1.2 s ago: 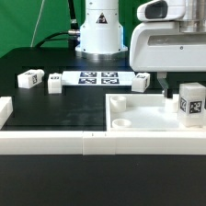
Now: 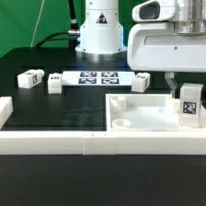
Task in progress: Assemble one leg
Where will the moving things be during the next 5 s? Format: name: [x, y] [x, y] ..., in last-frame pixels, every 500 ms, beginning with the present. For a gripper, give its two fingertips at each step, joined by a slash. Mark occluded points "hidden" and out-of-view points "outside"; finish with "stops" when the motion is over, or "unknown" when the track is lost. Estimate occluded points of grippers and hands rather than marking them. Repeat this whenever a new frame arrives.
robot gripper: [176, 98]/[203, 100] [178, 96]/[200, 103] [183, 96]/[195, 103] [179, 97]/[199, 105] [174, 99]/[203, 107] [170, 100]/[204, 109] [173, 100]/[204, 106] [177, 101]/[204, 103] [176, 99]/[203, 103] [178, 98]/[202, 105] [181, 97]/[201, 107]

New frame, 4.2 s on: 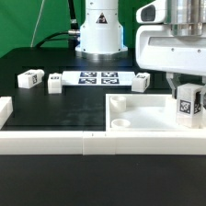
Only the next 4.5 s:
white table leg with tags: [190, 105] [191, 105] [192, 106] [193, 106] [193, 106] [193, 106] [192, 106] [188, 106] [170, 105] [168, 105]
white square tabletop: [155, 114] [155, 114] [155, 114] [155, 114] [155, 114] [155, 114] [155, 114] [153, 114] [140, 112] [138, 112]
robot gripper: [176, 99]/[202, 103] [179, 98]/[201, 105] [182, 96]/[201, 107] [179, 96]/[204, 108] [174, 97]/[204, 107] [173, 99]/[204, 105] [178, 100]/[204, 103] [173, 99]/[202, 102] [157, 97]/[185, 103] [150, 96]/[189, 106]

